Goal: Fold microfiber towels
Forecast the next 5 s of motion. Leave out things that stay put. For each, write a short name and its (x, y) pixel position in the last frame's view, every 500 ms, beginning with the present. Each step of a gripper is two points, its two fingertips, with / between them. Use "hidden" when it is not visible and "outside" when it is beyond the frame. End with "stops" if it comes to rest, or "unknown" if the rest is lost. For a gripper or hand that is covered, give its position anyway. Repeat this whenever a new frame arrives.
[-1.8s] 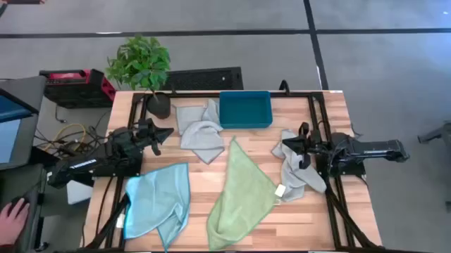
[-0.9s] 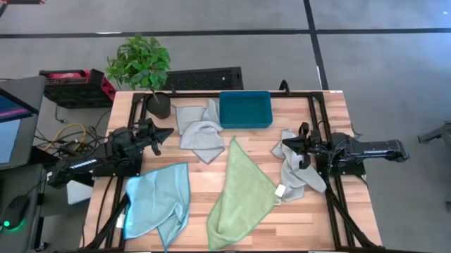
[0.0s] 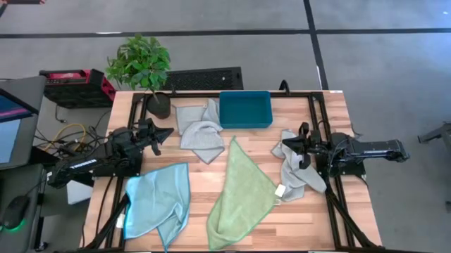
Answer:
light blue microfiber towel: (159, 201) (159, 201) (159, 201) (159, 201) (159, 201) (159, 201) (161, 201) (170, 197) (177, 195) stops
robot's left gripper: (175, 129)/(175, 129) (170, 123)/(170, 123) (173, 117)/(173, 117) (168, 143)/(168, 143) (168, 163)/(168, 163) (184, 175)/(184, 175) (187, 176)/(187, 176) (207, 176)/(207, 176) (214, 171)/(214, 171) (182, 162)/(182, 162) (156, 166)/(162, 169)

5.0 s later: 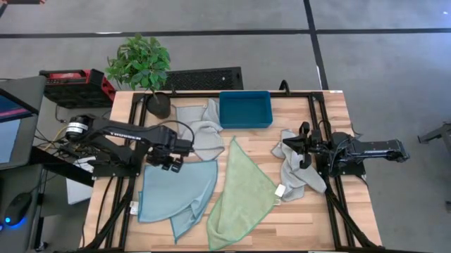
light blue microfiber towel: (178, 195) (178, 195) (178, 195) (177, 195) (177, 195) (177, 195) (182, 192) (185, 190) stops
robot's left gripper: (156, 166)/(162, 169) (151, 166)/(157, 168) (150, 165)/(156, 167) (150, 164)/(156, 167) (150, 166)/(154, 169) (153, 168)/(153, 168) (177, 157)/(177, 157) (181, 154)/(181, 154) stops
robot's right gripper: (283, 142)/(283, 140) (283, 142)/(283, 140) (283, 142)/(283, 140) (283, 142)/(283, 140) (283, 142)/(283, 140) (283, 142)/(283, 140) (284, 140)/(284, 139) (274, 142)/(274, 142) (254, 145)/(255, 142) (236, 164)/(239, 162) (226, 171)/(230, 170)

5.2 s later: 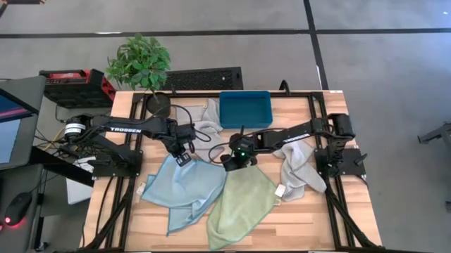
light blue microfiber towel: (185, 189) (185, 189) (185, 189) (185, 189) (185, 189) (188, 181) (194, 163) (201, 144) (206, 123) (209, 108) (212, 120)
robot's left gripper: (181, 154)/(181, 154) (182, 154)/(182, 154) (182, 154)/(182, 154) (182, 154)/(182, 154) (182, 154)/(182, 154) (180, 153)/(180, 153) (172, 140)/(172, 140) (172, 118)/(172, 118) (165, 92)/(165, 92) (170, 76)/(170, 76) (173, 111)/(173, 111)
robot's right gripper: (225, 171)/(229, 170) (227, 168)/(231, 167) (227, 168)/(231, 167) (225, 167)/(230, 166) (223, 172)/(227, 171) (221, 170)/(221, 169) (232, 150)/(232, 150) (240, 122)/(240, 122) (247, 94)/(247, 94) (253, 77)/(253, 77) (256, 117)/(256, 116)

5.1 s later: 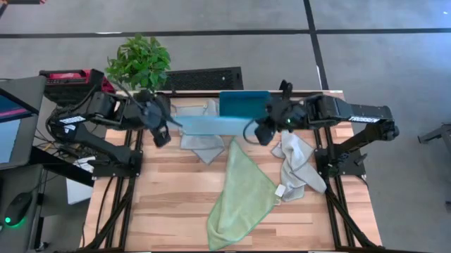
light blue microfiber towel: (213, 124) (214, 149) (213, 168) (212, 178) (211, 176) (211, 173) (211, 170) (211, 167) stops
robot's left gripper: (172, 120)/(172, 120) (172, 162)/(172, 162) (175, 200)/(175, 200) (173, 216)/(173, 216) (177, 195)/(177, 195) (180, 170)/(180, 170) (182, 158)/(182, 158) (182, 150)/(182, 150) (182, 145)/(183, 147) (179, 149)/(182, 154) (182, 176)/(183, 183)
robot's right gripper: (257, 123)/(257, 123) (257, 158)/(257, 158) (257, 190)/(257, 190) (252, 206)/(252, 206) (248, 181)/(248, 181) (246, 160)/(246, 160) (246, 152)/(246, 152) (246, 149)/(246, 149) (245, 150)/(247, 147) (244, 156)/(248, 149) (249, 170)/(251, 161)

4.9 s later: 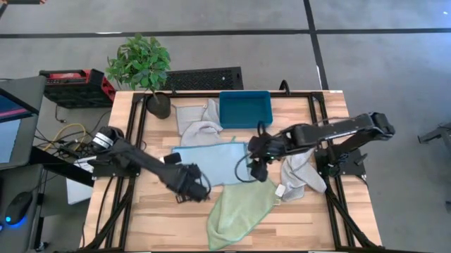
light blue microfiber towel: (210, 165) (210, 165) (210, 165) (210, 165) (209, 165) (211, 164) (221, 163) (227, 163) stops
robot's left gripper: (179, 173)/(180, 179) (177, 186)/(178, 192) (175, 184)/(175, 191) (174, 181)/(174, 187) (174, 185)/(174, 185) (179, 173)/(179, 173) (212, 161)/(212, 161) (230, 153)/(230, 153) (240, 157)/(240, 157) (240, 160)/(240, 163) (240, 159)/(240, 165)
robot's right gripper: (248, 167)/(250, 158) (251, 176)/(252, 167) (251, 175)/(251, 165) (249, 169)/(250, 160) (249, 168)/(250, 159) (254, 166)/(255, 157) (257, 166)/(258, 157) (260, 164)/(262, 155) (262, 160)/(263, 151) stops

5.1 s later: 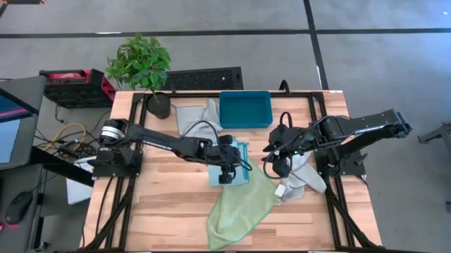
robot's left gripper: (239, 158)/(239, 164) (221, 146)/(222, 153) (207, 144)/(208, 152) (205, 144)/(207, 152) (206, 147)/(207, 155) stops
robot's right gripper: (262, 160)/(263, 151) (248, 152)/(253, 147) (239, 149)/(245, 146) (239, 147)/(247, 144) (241, 151)/(248, 148) (238, 149)/(245, 147) (234, 151)/(240, 148) (233, 150)/(239, 147) (232, 149)/(239, 146) (232, 151)/(237, 148) (233, 150)/(234, 149)

